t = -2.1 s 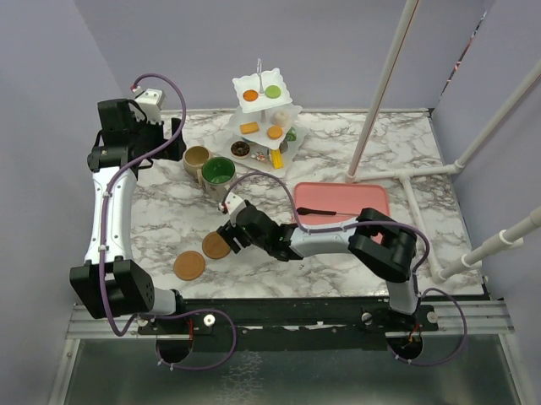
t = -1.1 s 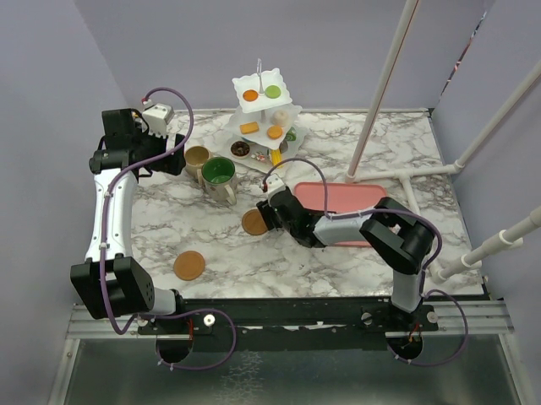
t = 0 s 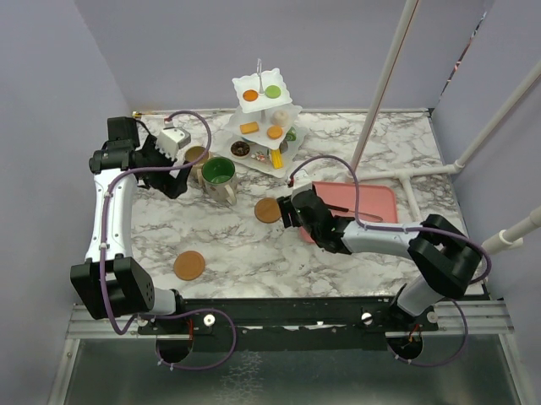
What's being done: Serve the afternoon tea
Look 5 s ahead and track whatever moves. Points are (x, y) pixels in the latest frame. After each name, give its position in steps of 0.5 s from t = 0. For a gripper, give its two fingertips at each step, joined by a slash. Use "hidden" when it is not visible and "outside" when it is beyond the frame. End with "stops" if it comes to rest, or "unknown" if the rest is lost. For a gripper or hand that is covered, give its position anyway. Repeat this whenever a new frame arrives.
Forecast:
round wooden coaster: (189, 265) (189, 265) (189, 265) (206, 258) (245, 233) (249, 231) stops
floral mug with green interior: (219, 179) (219, 179) (219, 179) (219, 179) (219, 179) (219, 179) (219, 179) (219, 179) (219, 179) (220, 181) (229, 185)
robot's left gripper: (164, 171)/(187, 189) (186, 222)/(190, 251) (205, 230)/(197, 258) (225, 228)/(210, 253) (268, 201)/(256, 226) (269, 200)/(258, 227) (237, 158)/(245, 187) (211, 144)/(228, 166) (206, 146)/(220, 162) (214, 161)/(220, 168) (224, 169)/(224, 169)
robot's right gripper: (284, 209)/(302, 201) (283, 201)/(302, 194) (284, 197)/(305, 192) (296, 185)/(317, 183) (310, 181)/(332, 181) (308, 183)/(328, 181) (274, 192)/(287, 189) (270, 204)/(276, 202) (275, 194)/(284, 191) (267, 181)/(279, 177) (259, 193)/(278, 184)

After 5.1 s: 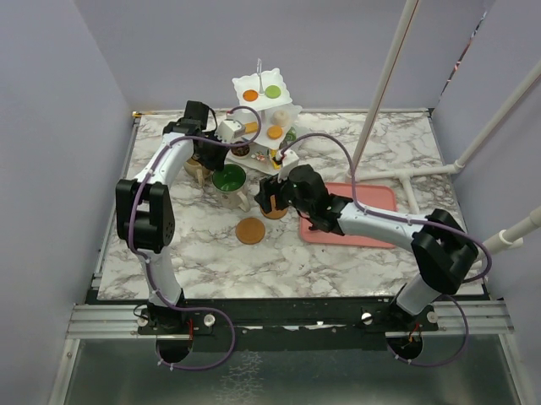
round wooden coaster: (274, 207) (274, 207) (275, 207) (277, 208) (279, 209) (281, 210) (286, 211) (287, 230) stops
floral mug with green interior: (231, 186) (232, 187) (245, 189) (264, 193) (273, 195) (277, 196) (282, 195) (285, 202) (279, 204) stops
robot's left gripper: (224, 170)/(224, 170) (220, 172)/(231, 179) (203, 154)/(219, 162) (191, 153)/(208, 160) (189, 153)/(206, 160) (183, 149)/(200, 156) (181, 148)/(197, 155) stops
robot's right gripper: (255, 198)/(274, 188) (243, 205)/(256, 195) (259, 201)/(260, 200) (281, 205)/(283, 204) (288, 211)/(292, 208) (295, 216)/(298, 214) (299, 212)/(302, 210) (301, 207)/(305, 206) (289, 233)/(297, 230) (273, 231)/(299, 220) (281, 233)/(306, 221)

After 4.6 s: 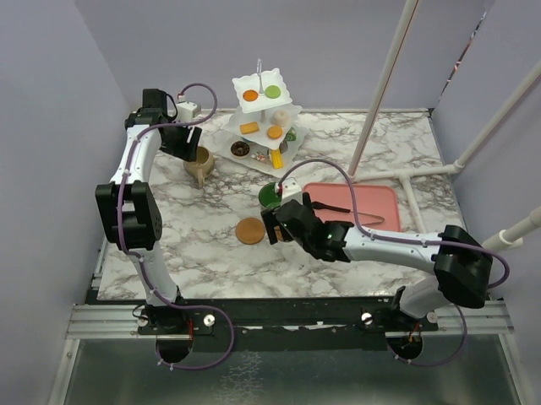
floral mug with green interior: (276, 205) (276, 205) (279, 206) (283, 209) (287, 211) (284, 217) (281, 211) (281, 205) (282, 200) stops
robot's left gripper: (179, 152)/(196, 159) (178, 151)/(195, 158) (177, 149)/(194, 157) (177, 152)/(194, 159) (177, 151)/(194, 158) (177, 150)/(194, 158) (176, 149)/(193, 157) (174, 148)/(193, 156) (176, 150)/(193, 155) (182, 155)/(195, 157) (189, 159)/(191, 159)
robot's right gripper: (269, 225)/(295, 214) (283, 232)/(306, 220) (284, 228)/(293, 223) (292, 226)/(295, 224) (297, 227)/(300, 225) (293, 237)/(297, 235) (288, 231)/(291, 229) (287, 218)/(290, 217) (283, 218)/(311, 208) (264, 182)/(293, 171) (248, 186)/(277, 175)

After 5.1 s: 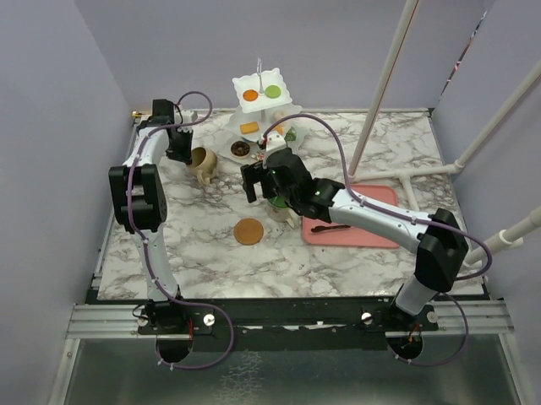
tan ceramic mug: (202, 164) (207, 178) (212, 192) (216, 193) (221, 192) (227, 194) (239, 213) (241, 220) (242, 225) stops
robot's left gripper: (190, 162)/(191, 162) (203, 190)/(204, 190) (201, 194)/(202, 194) (204, 196)/(206, 196) (201, 184)/(212, 183) (174, 147)/(201, 142) (168, 151)/(196, 145) (170, 156)/(198, 152) (169, 156)/(197, 152) (169, 159)/(197, 156) (173, 169)/(200, 168)
robot's right gripper: (244, 186)/(272, 174) (223, 210)/(246, 193) (222, 222)/(241, 204) (227, 214)/(230, 211) (232, 209)/(235, 207) (240, 208)/(243, 205) (254, 230)/(257, 227) (255, 236)/(258, 233) (255, 242)/(257, 240) (250, 248)/(267, 231) (268, 207)/(296, 195)

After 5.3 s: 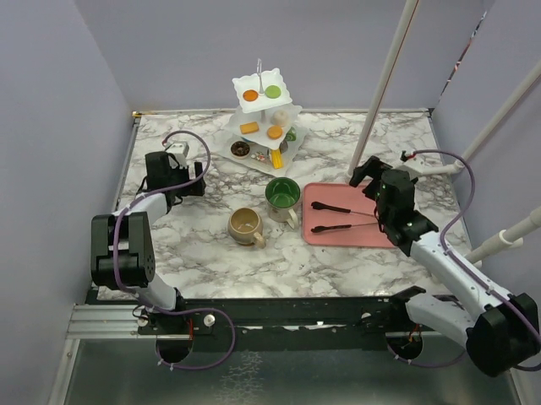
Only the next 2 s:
robot's right gripper: (356, 169)/(382, 182) (385, 177)/(411, 192) (395, 164)/(422, 176) (390, 167)/(418, 177) (384, 184)/(412, 191)

